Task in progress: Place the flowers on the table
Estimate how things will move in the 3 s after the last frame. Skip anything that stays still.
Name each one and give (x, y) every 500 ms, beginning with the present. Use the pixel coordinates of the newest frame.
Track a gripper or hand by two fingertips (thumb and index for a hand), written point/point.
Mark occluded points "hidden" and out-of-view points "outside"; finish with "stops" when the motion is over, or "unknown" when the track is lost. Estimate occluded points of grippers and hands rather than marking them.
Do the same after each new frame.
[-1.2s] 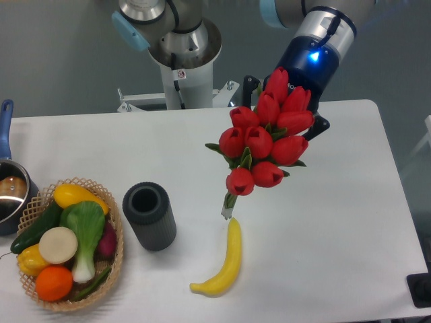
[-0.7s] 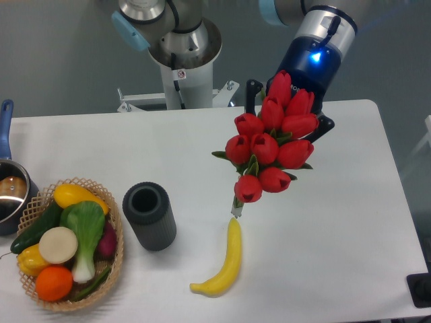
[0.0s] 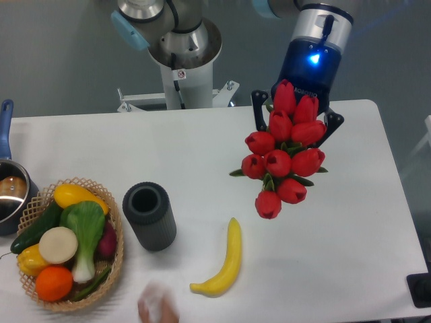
red tulip bouquet: (284, 149) (297, 168) (314, 177) (321, 194) (322, 207) (329, 212) (338, 213)
dark grey ribbed vase: (150, 216) (150, 220) (151, 235) (150, 240) stops
human hand: (166, 295)/(144, 297) (181, 219)/(130, 242) (178, 232)/(132, 250) outside outside outside outside
gripper: (287, 172)/(265, 165) (305, 167)/(285, 167) (321, 164)/(304, 166) (326, 180)/(309, 183) (327, 197)/(310, 200) (344, 196)/(307, 203) (364, 179)/(324, 185)

